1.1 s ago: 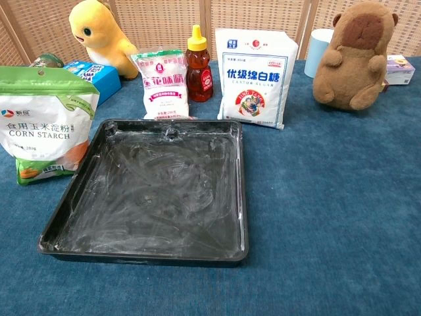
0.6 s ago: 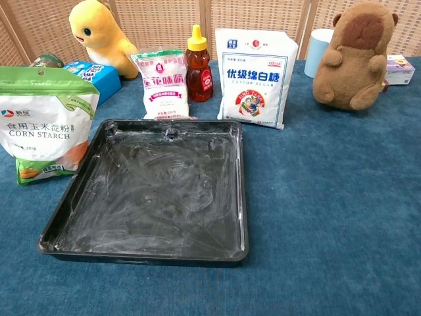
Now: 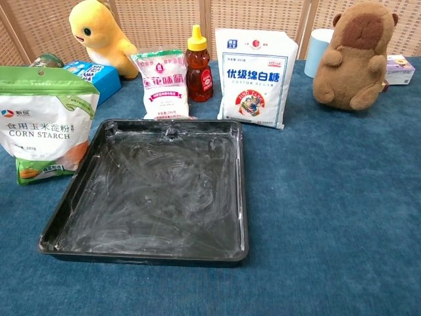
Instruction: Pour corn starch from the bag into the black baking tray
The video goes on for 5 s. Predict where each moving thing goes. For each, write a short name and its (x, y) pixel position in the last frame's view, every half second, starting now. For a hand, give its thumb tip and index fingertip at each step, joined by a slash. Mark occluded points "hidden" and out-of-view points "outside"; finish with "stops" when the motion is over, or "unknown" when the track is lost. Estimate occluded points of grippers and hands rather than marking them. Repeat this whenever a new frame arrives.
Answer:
green and white corn starch bag: (46, 122) (46, 122) (50, 122) (53, 115) (55, 106) (58, 100) (63, 100) (67, 113) (64, 119) (49, 103) (44, 104)
five-fingered robot hand: outside (31, 174)/(16, 144) (50, 171)/(39, 149) (44, 156)/(37, 141) (30, 132)/(28, 115) (22, 104)/(22, 85) (25, 87)/(32, 74) (32, 78)/(38, 68) (31, 81)/(38, 72) (9, 96)/(14, 82) (20, 131)/(14, 117)

